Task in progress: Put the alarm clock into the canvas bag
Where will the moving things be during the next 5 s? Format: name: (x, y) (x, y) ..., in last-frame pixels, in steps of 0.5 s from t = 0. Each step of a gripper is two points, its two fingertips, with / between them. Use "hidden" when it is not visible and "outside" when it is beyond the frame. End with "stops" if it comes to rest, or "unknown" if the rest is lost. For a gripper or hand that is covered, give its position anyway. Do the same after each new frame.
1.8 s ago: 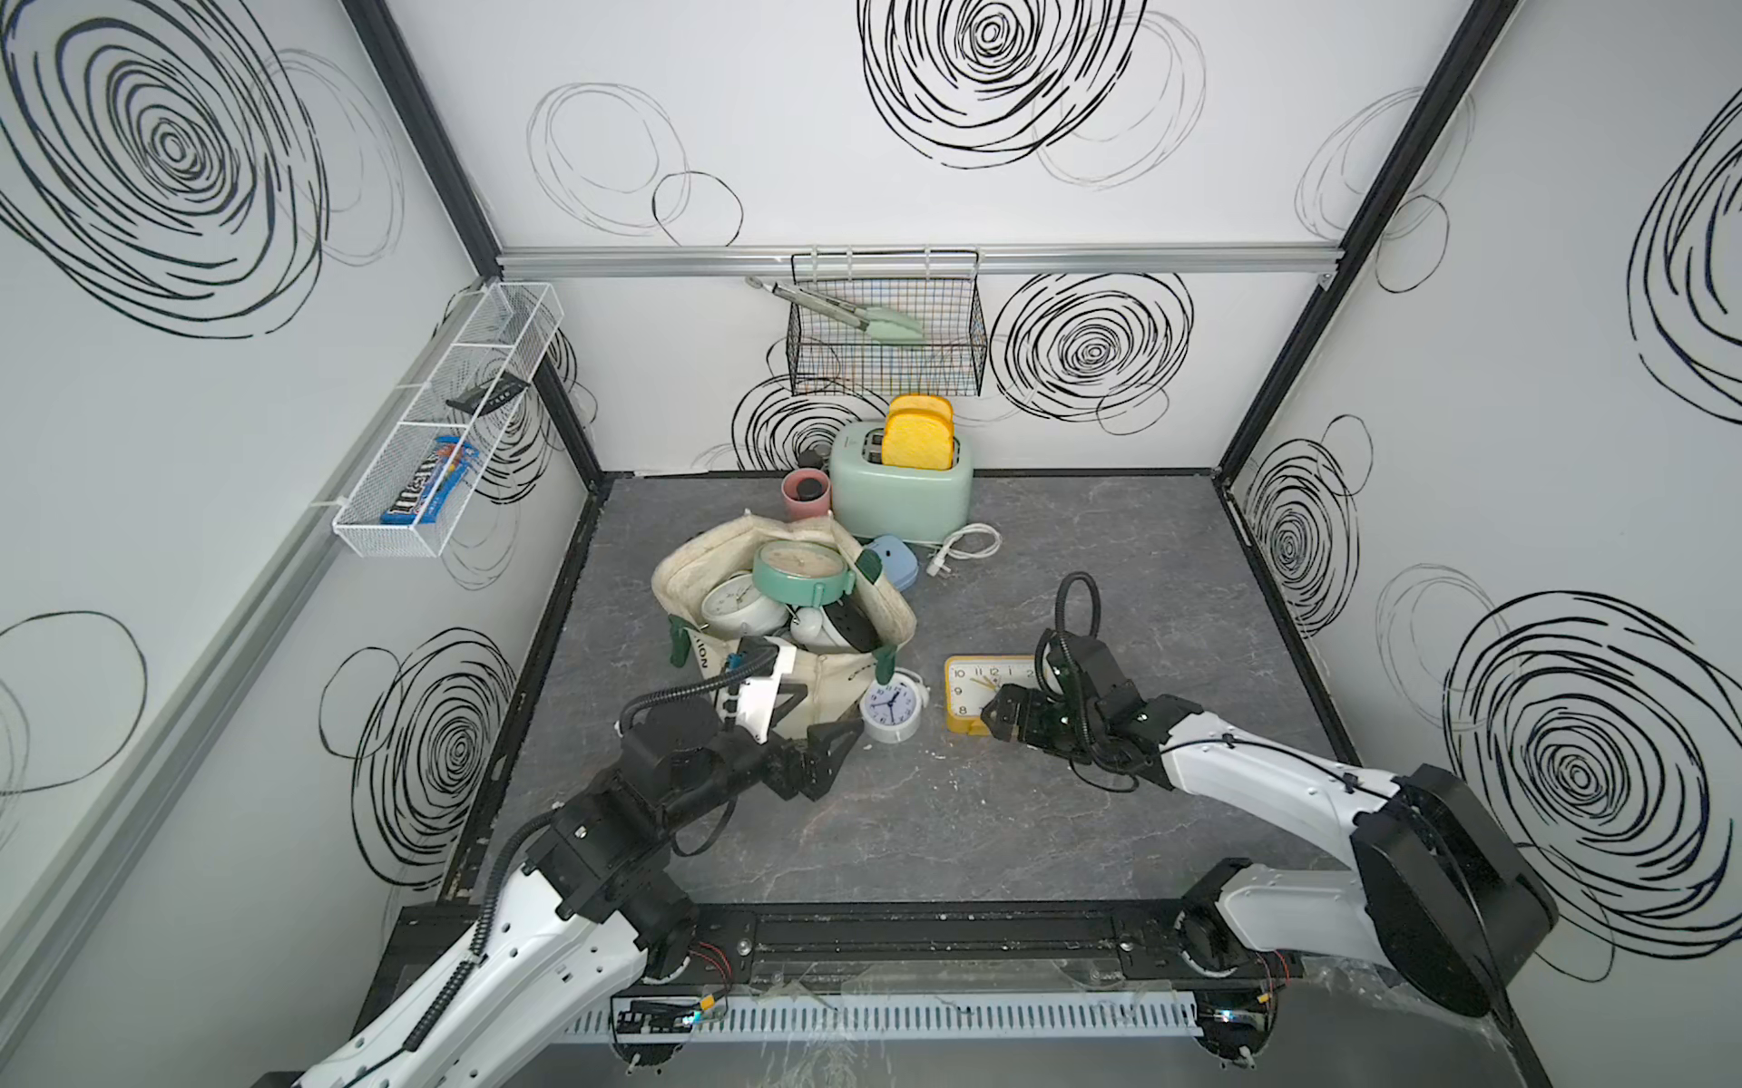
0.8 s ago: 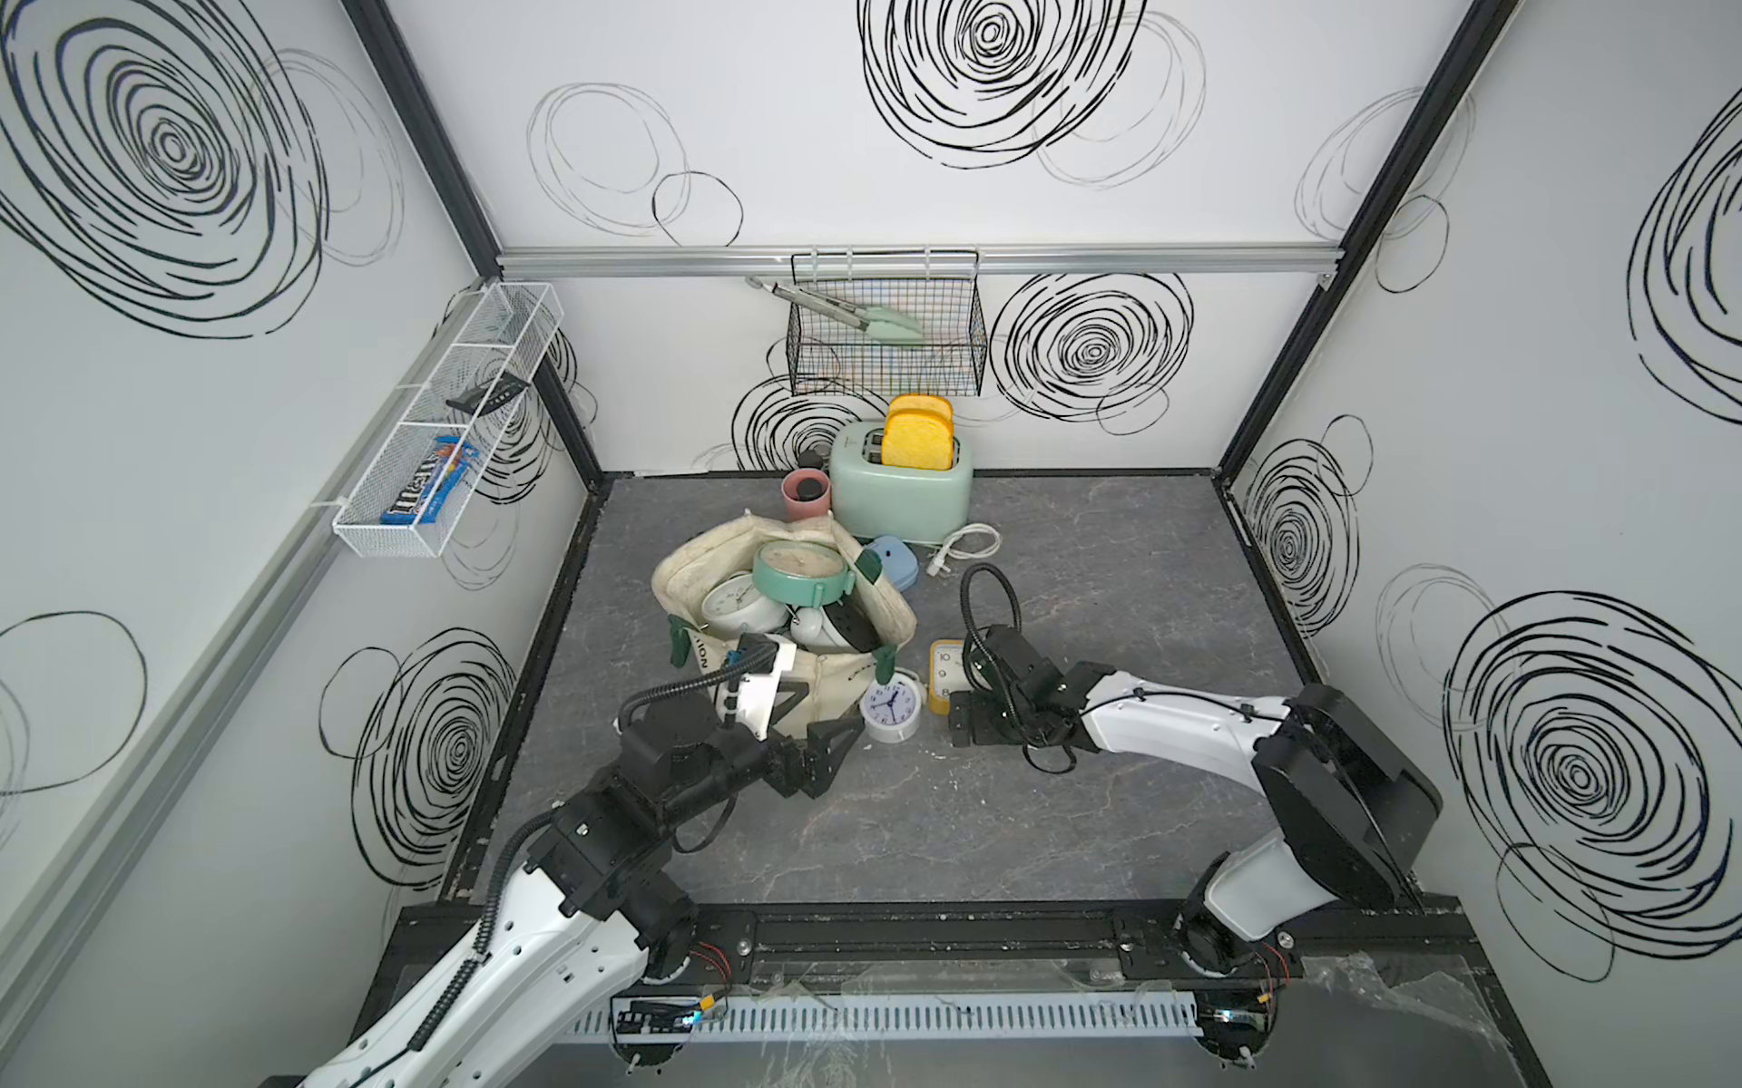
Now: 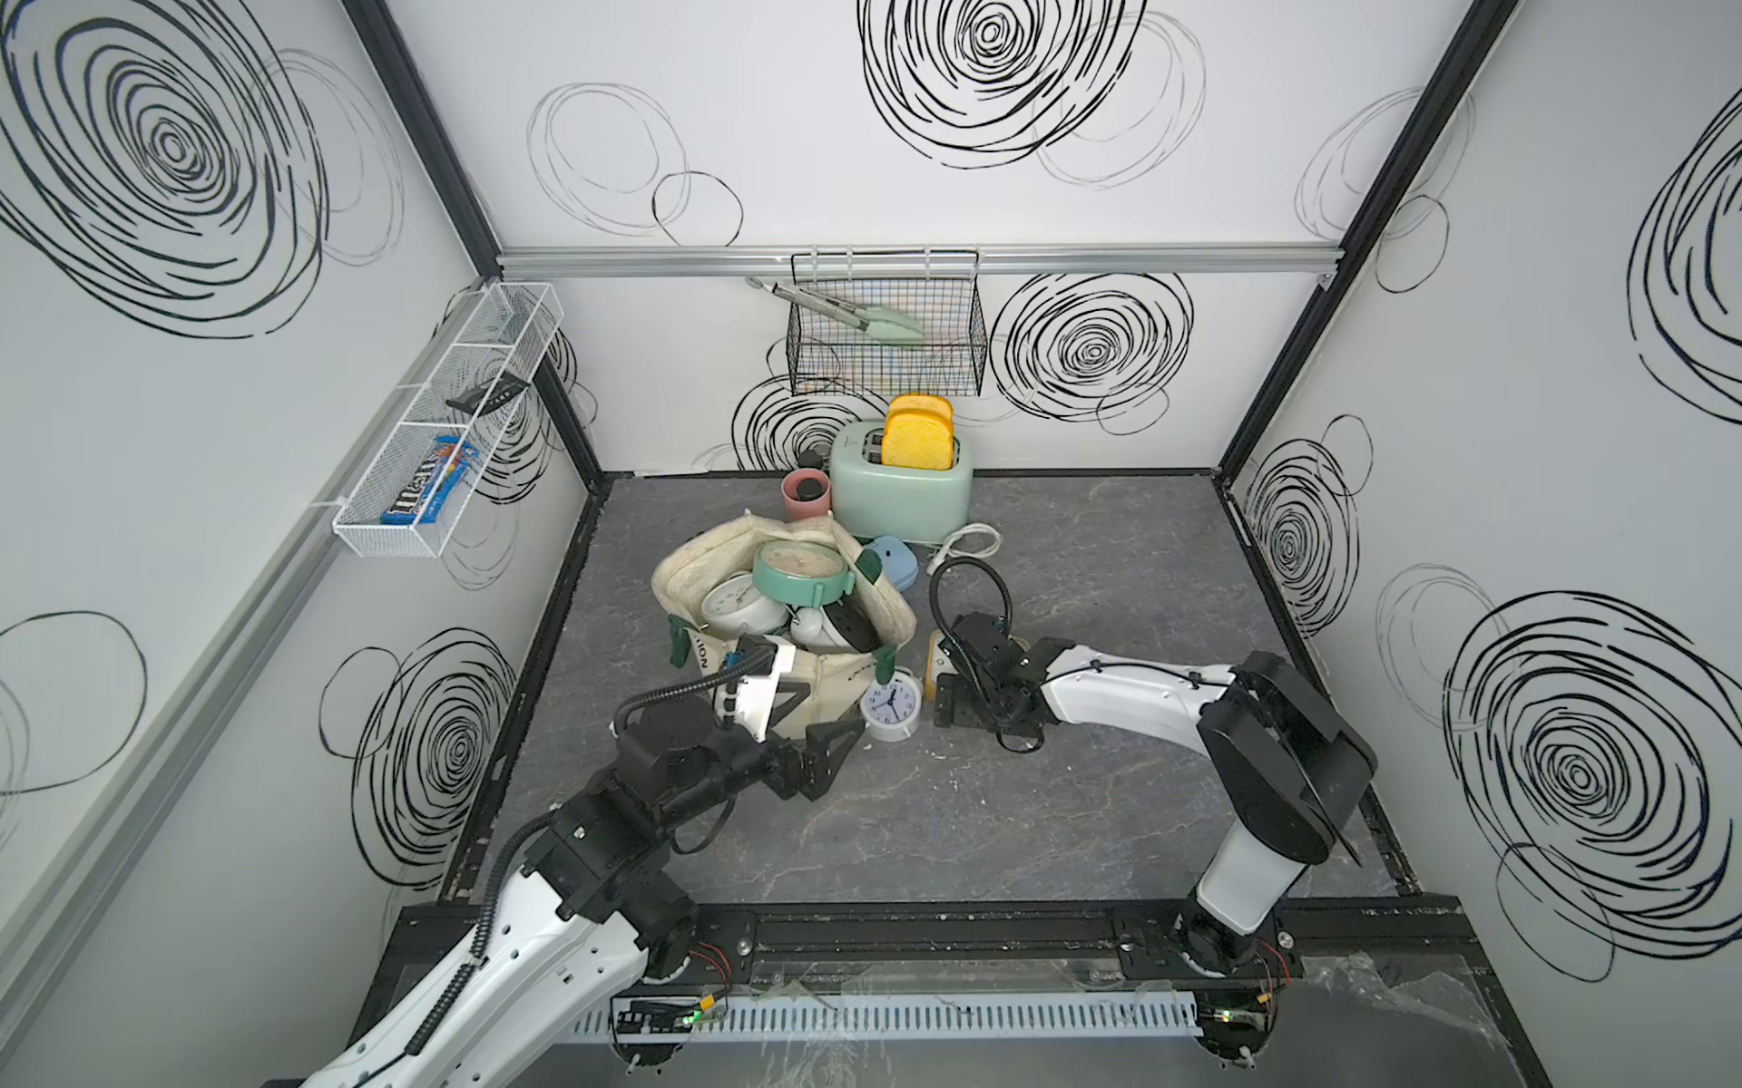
yellow rectangular alarm clock: (977, 675) (977, 673) (977, 671) (977, 669) (978, 669) (979, 669) (984, 665) (990, 657) (996, 650) stops
right gripper: (939, 677)/(936, 724) (946, 679)/(944, 725) (953, 681)/(952, 727) (956, 681)/(956, 728) (948, 675)/(948, 721) (940, 669)/(940, 715) (941, 662)/(940, 708) (950, 655)/(946, 701) (958, 647)/(953, 694) stops

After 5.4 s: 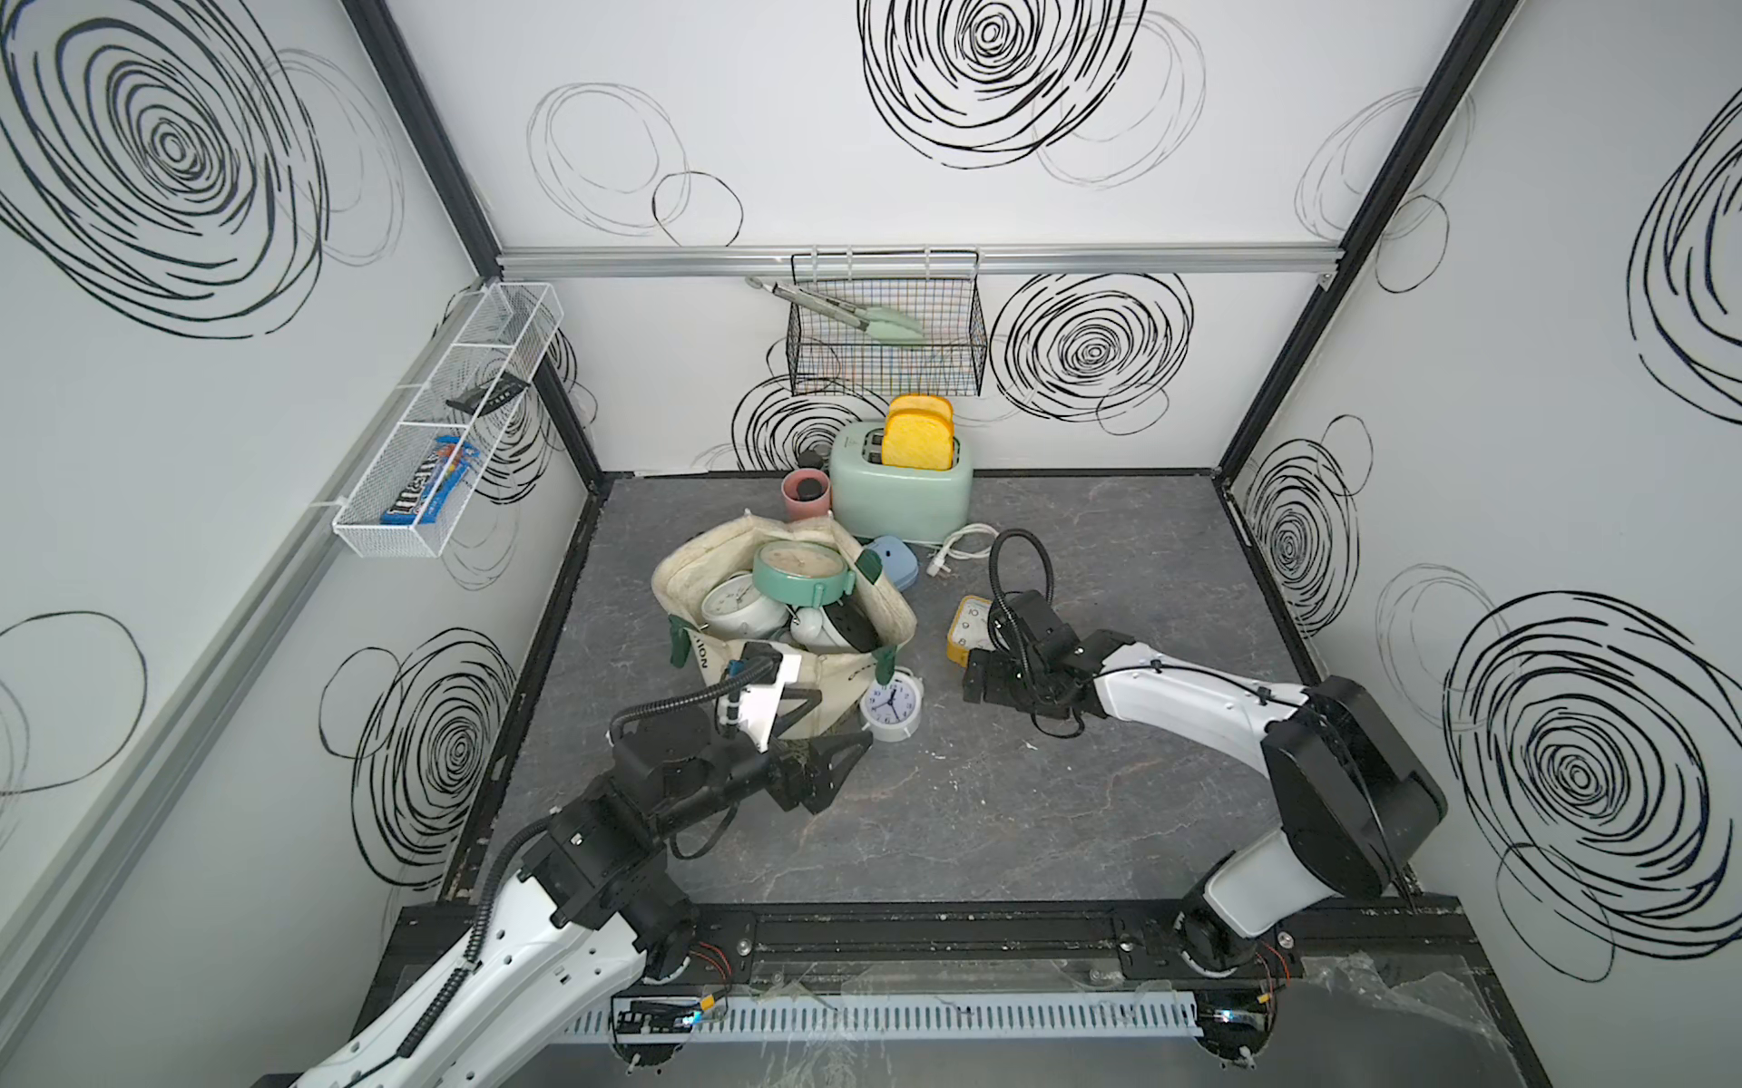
yellow rectangular alarm clock: (999, 639) (999, 630) (999, 624) (999, 621) (998, 617) (997, 612) (996, 607) (996, 601) (997, 598) (1002, 597) (1012, 598)
right gripper: (969, 653)/(966, 699) (981, 632)/(978, 676) (969, 623)/(968, 668) (961, 623)/(961, 669) (961, 618)/(960, 665) (957, 611)/(955, 657) (953, 604)/(950, 650) (951, 600)/(947, 647) (952, 598)/(946, 645) (959, 598)/(950, 644) (973, 605)/(967, 650)

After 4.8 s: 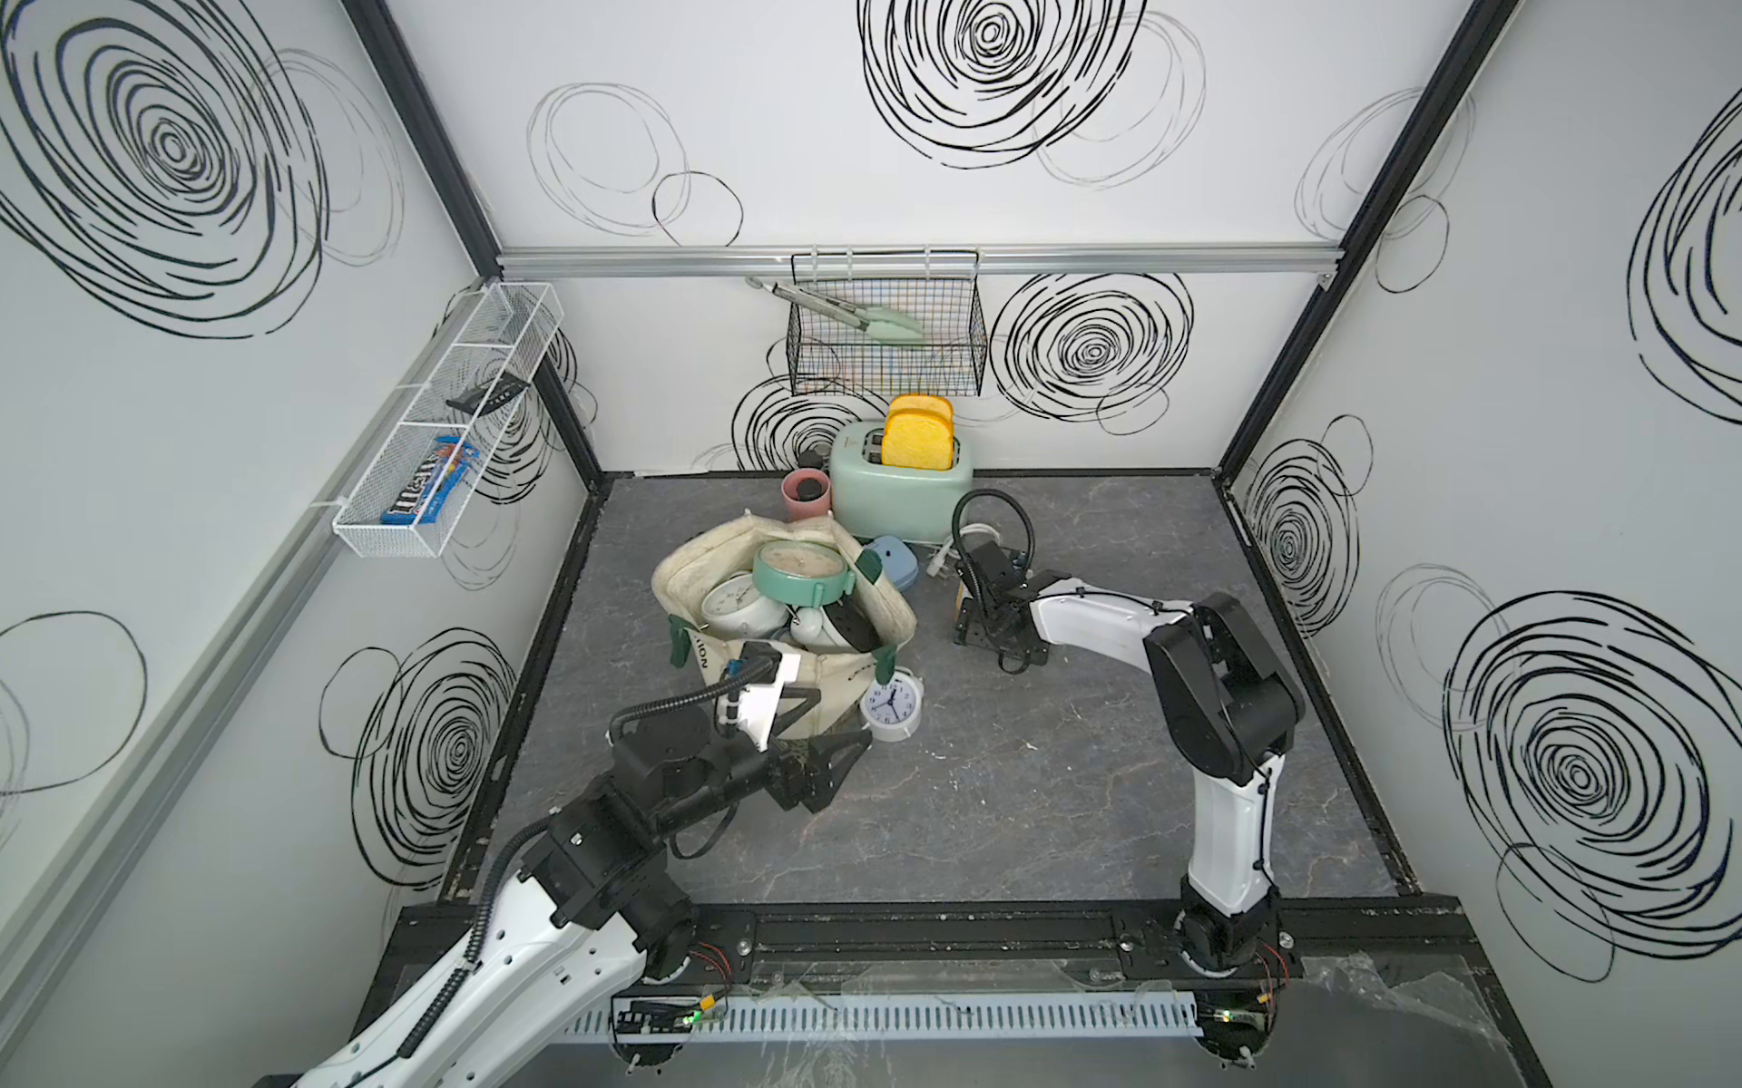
yellow rectangular alarm clock: (1007, 596) (1021, 601) (985, 579) (991, 585) (968, 579) (880, 575) (798, 576) stops
left gripper: (874, 732)/(852, 762) (871, 726)/(852, 753) (931, 628)/(906, 661) (980, 615)/(961, 642) (955, 594)/(936, 623) (870, 588)/(852, 617) (790, 587)/(773, 616) (792, 597)/(776, 623) (776, 591)/(767, 619) (703, 562)/(714, 603) (676, 581)/(693, 615)
right gripper: (964, 598)/(955, 642) (988, 615)/(985, 661) (958, 634)/(983, 680) (969, 647)/(996, 696) (946, 645)/(985, 699) (917, 634)/(954, 675) (894, 623)/(924, 648) (903, 621)/(921, 636) (909, 612)/(925, 626) stops

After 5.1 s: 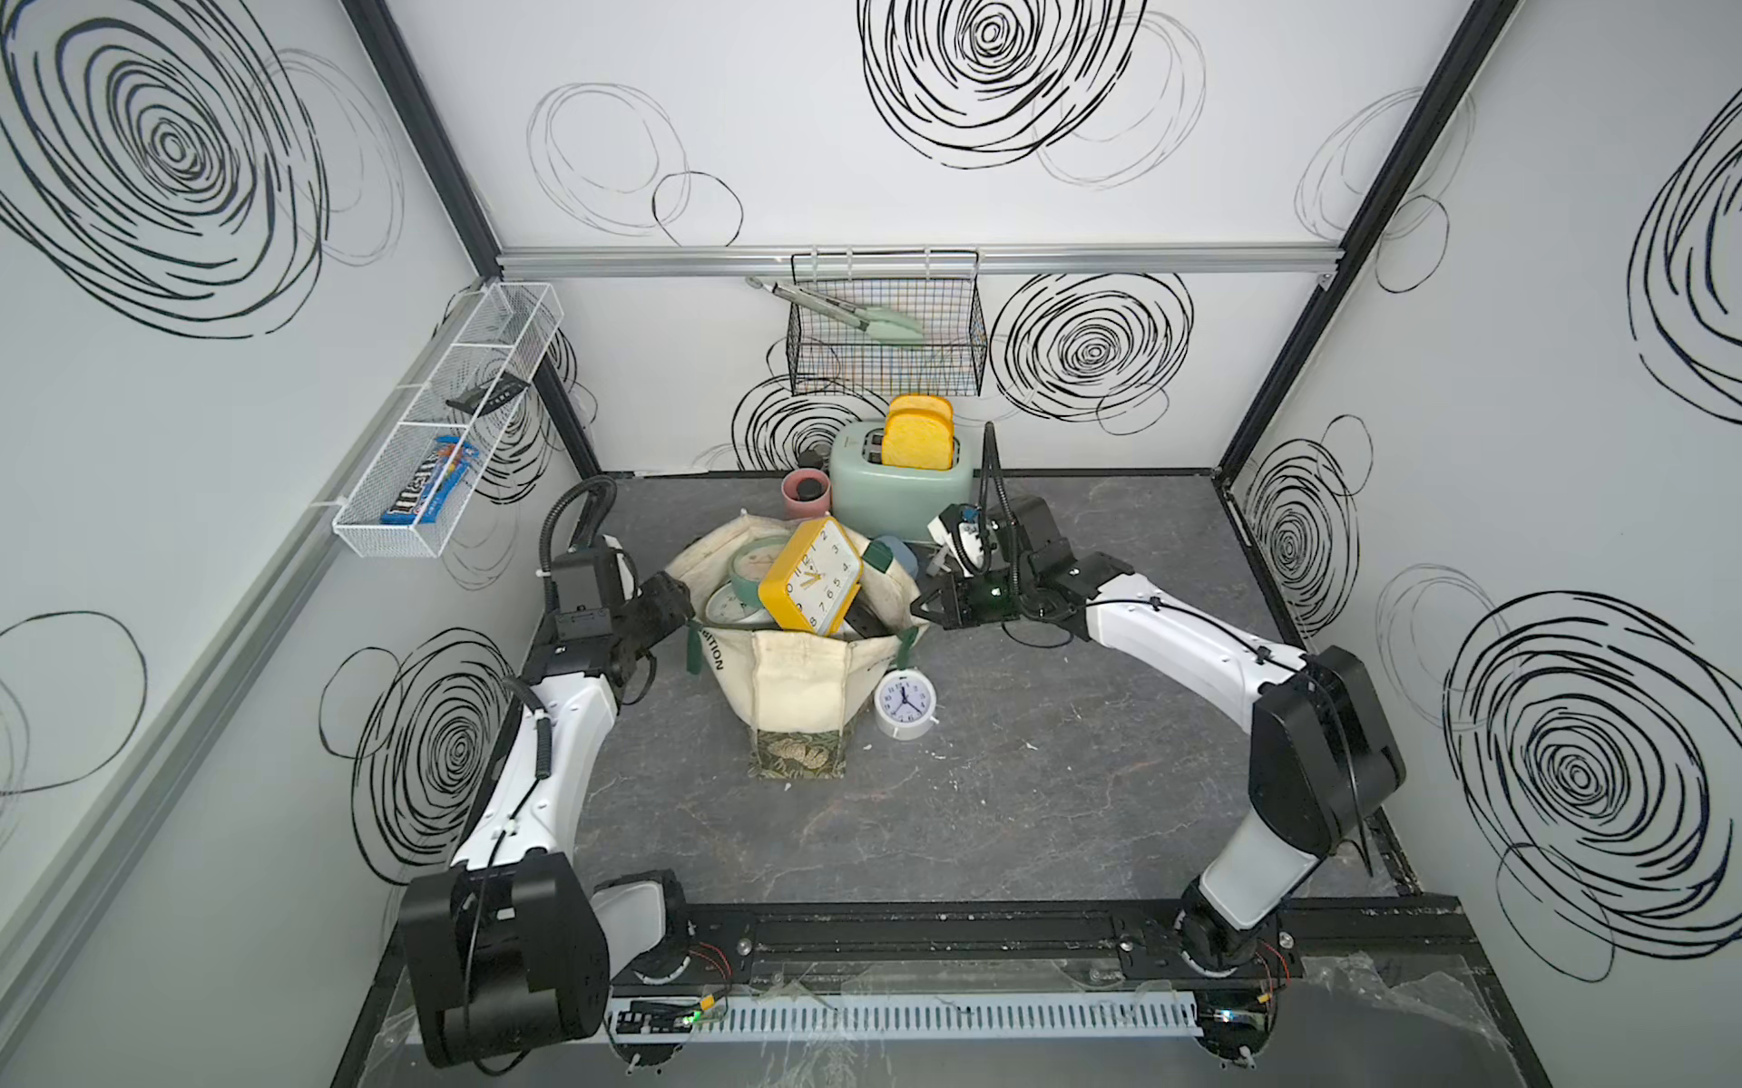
yellow rectangular alarm clock: (811, 577) (798, 556) (788, 541) (797, 562) (806, 579) (810, 589) (795, 609) (808, 617) (835, 621) (845, 624) (826, 626)
right gripper: (909, 607)/(925, 620) (889, 589)/(905, 604) (870, 576)/(887, 592) (866, 567)/(887, 587) (853, 526)/(879, 555) (803, 524)/(835, 551) (780, 555)/(817, 580) (815, 577)/(846, 599) (868, 596)/(891, 615) (897, 608)/(914, 625) (877, 603)/(895, 622)

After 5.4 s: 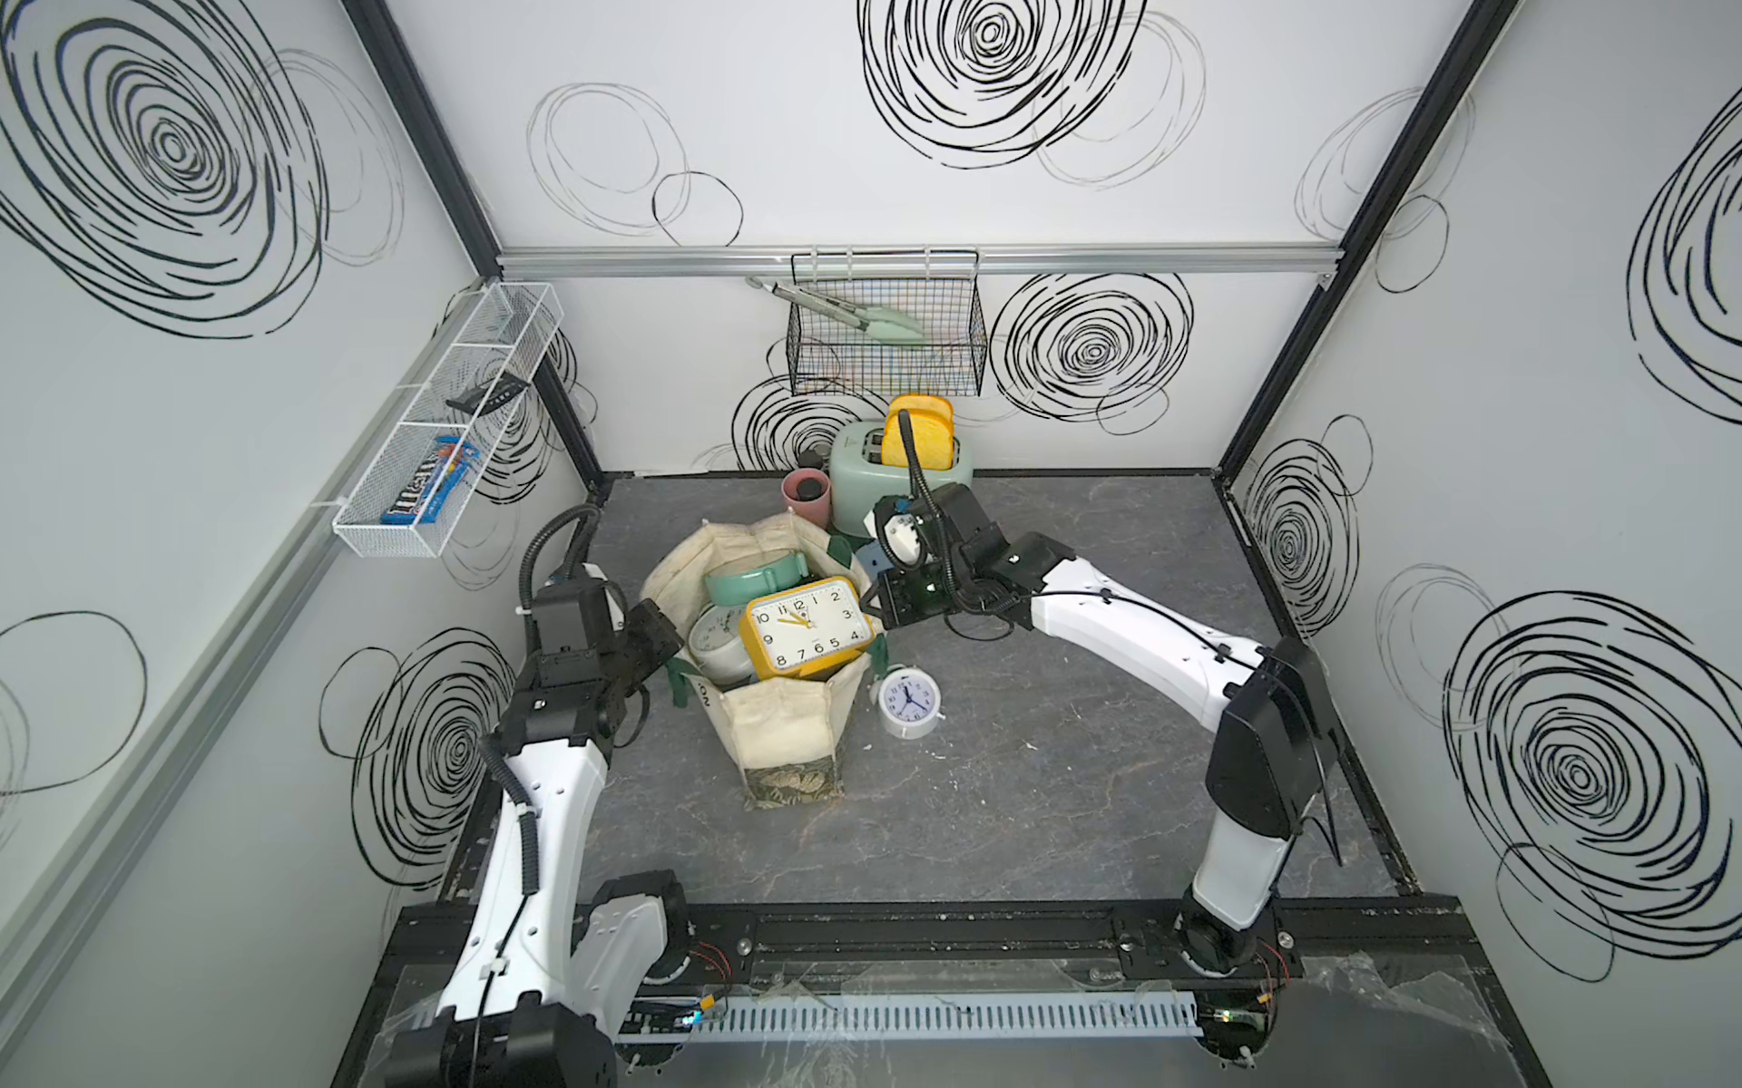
small white round alarm clock: (909, 702) (909, 702) (909, 702) (909, 702) (908, 702) (906, 701) (906, 699) (945, 688) (938, 669) stops
left gripper: (667, 617)/(680, 645) (665, 591)/(680, 620) (704, 547)/(709, 587) (789, 561)/(777, 615) (833, 617)/(814, 670) (816, 619)/(798, 675) (795, 604)/(778, 661) (795, 604)/(778, 661) (856, 614)/(830, 664) (894, 618)/(863, 662) (895, 615)/(868, 652)
right gripper: (860, 598)/(879, 620) (846, 593)/(873, 617) (869, 585)/(898, 616) (910, 634)/(937, 672) (900, 706)/(923, 741) (887, 703)/(910, 738) (879, 699)/(906, 732) (928, 688)/(953, 724) (925, 692)/(970, 735) (921, 696)/(980, 745) (917, 702)/(979, 751)

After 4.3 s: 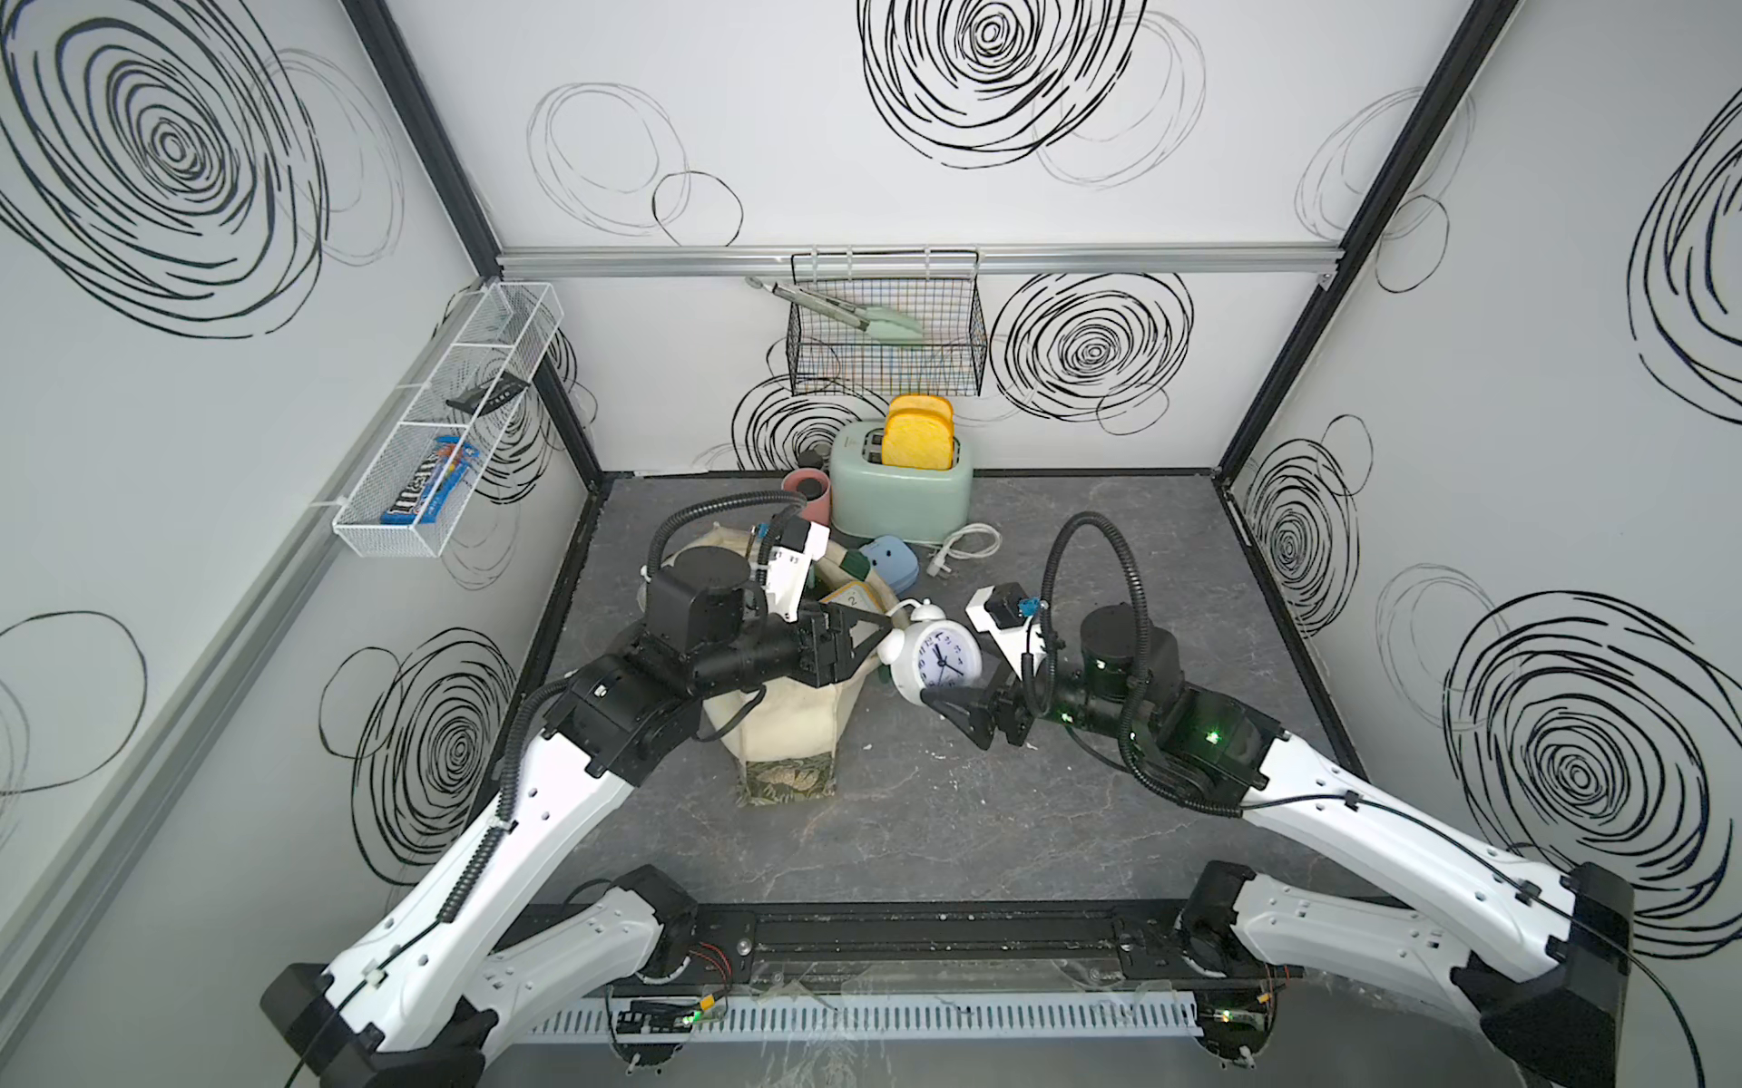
yellow rectangular alarm clock: (833, 631) (833, 631) (833, 631) (833, 631) (835, 630) (838, 628) (838, 628) (838, 628) (828, 639) (878, 614) (1037, 612)
small white round alarm clock: (934, 658) (929, 661) (924, 661) (790, 617) hidden hidden (759, 628) (757, 626) (744, 633) (801, 624) (945, 628)
cream canvas bag: (781, 656) (781, 656) (781, 656) (781, 656) (781, 656) (781, 656) (781, 656) (781, 656) (781, 650) (837, 617) (1016, 622)
green round clock: (762, 585) hidden hidden (762, 585) hidden hidden (762, 585) (762, 585) (767, 575) (816, 523) (992, 527)
silver round clock: hidden hidden hidden (727, 636) hidden hidden hidden (727, 636) (739, 631) (791, 590) (967, 593)
left gripper: (893, 620)/(860, 666) (895, 616)/(867, 655) (893, 615)/(868, 648) (760, 591)/(761, 633) (749, 584)/(751, 625) (841, 593)/(822, 623) (784, 582)/(770, 620) (680, 593)/(697, 626) (698, 603)/(712, 636) (743, 578)/(754, 611) (921, 592)/(922, 624)
right gripper: (923, 694)/(980, 743) (918, 700)/(980, 749) (915, 702)/(978, 753) (922, 644)/(968, 690) (912, 611)/(946, 649) (890, 604)/(917, 634) (887, 609)/(917, 636) (887, 609)/(917, 636) (875, 604)/(902, 626) (932, 556)/(957, 577) (1109, 550)/(1136, 579)

